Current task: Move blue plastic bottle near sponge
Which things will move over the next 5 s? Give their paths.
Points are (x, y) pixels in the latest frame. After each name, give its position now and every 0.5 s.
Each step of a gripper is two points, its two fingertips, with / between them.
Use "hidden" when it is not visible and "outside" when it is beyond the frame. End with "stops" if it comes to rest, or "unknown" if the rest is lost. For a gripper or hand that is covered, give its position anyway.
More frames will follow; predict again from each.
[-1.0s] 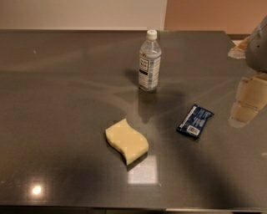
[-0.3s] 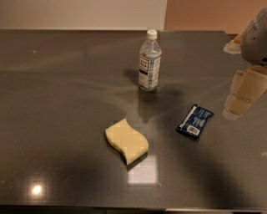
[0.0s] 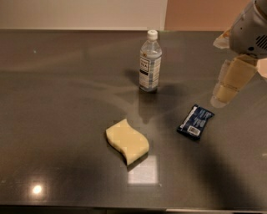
clear plastic tea bottle: (149, 64) (149, 64) (149, 64) (149, 64) (149, 64) (149, 64) (149, 63) (151, 63) (151, 64) (149, 72) (145, 83)
robot gripper: (217, 104)/(214, 44) (193, 90)/(195, 38) (172, 79)/(178, 35) (159, 72)/(167, 35) (149, 67)/(158, 36) (145, 66)/(155, 36) (144, 61)/(149, 47) (146, 61)/(150, 47) (147, 63)/(151, 48) (146, 73)/(149, 56) (144, 84)/(145, 66)

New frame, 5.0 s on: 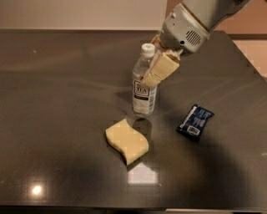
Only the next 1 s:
clear plastic tea bottle: (145, 83) (144, 92) (144, 99)
robot gripper: (144, 84)/(145, 66) (144, 94)/(145, 75) (144, 102)/(145, 82)

